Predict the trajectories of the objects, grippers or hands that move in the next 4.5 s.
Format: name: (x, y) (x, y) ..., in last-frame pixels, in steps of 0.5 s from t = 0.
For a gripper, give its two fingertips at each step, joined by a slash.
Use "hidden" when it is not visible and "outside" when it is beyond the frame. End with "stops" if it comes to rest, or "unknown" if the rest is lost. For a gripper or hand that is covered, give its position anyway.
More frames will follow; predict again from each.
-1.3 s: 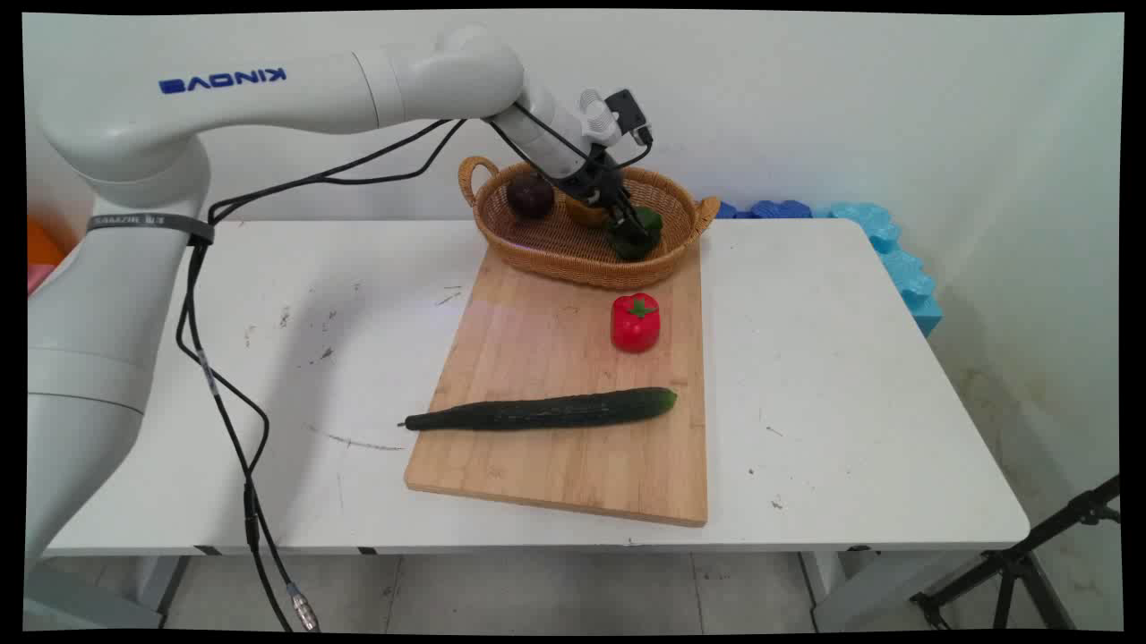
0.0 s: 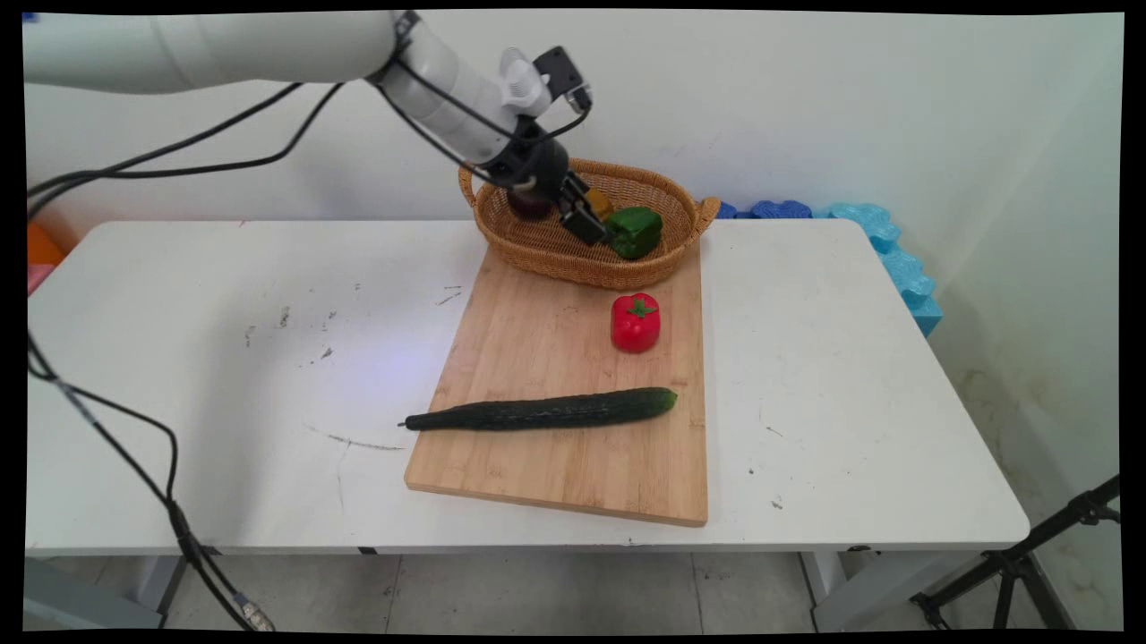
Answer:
dark green cucumber: (544, 411) (544, 411) (544, 411) (544, 411) (545, 407) (546, 404) (547, 373) (551, 321) (555, 262) (560, 203)
robot gripper: (602, 243)/(607, 207) (574, 307)/(578, 261) (547, 371)/(548, 314) (521, 431)/(521, 364) (518, 426)/(520, 375) (515, 420)/(520, 386) (514, 388)/(519, 361) (518, 334)/(523, 308) (525, 274)/(531, 249) (532, 214)/(538, 191)

